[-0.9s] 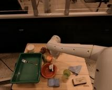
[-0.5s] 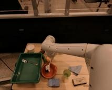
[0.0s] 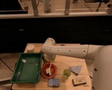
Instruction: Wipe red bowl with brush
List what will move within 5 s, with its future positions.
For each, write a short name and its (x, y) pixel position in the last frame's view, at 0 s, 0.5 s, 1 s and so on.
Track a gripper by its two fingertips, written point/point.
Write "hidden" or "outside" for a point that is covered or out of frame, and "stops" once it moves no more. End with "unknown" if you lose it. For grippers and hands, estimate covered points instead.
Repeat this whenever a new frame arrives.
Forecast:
white dish brush: (49, 69) (55, 66) (50, 67) (50, 68) (53, 68) (51, 67) (49, 65) (52, 68) (56, 66) (54, 66) (53, 66)
red bowl: (49, 71) (51, 70) (51, 70) (51, 70) (51, 71) (51, 70) (52, 70) stops
robot's right gripper: (51, 61)/(50, 61) (58, 59)/(56, 58) (54, 58)/(53, 58) (50, 60)/(49, 60) (57, 59)/(56, 59) (58, 57)/(57, 57) (51, 58)/(50, 57) (54, 60)/(53, 60) (60, 58)/(59, 58) (55, 57)/(54, 57) (55, 58)/(53, 57)

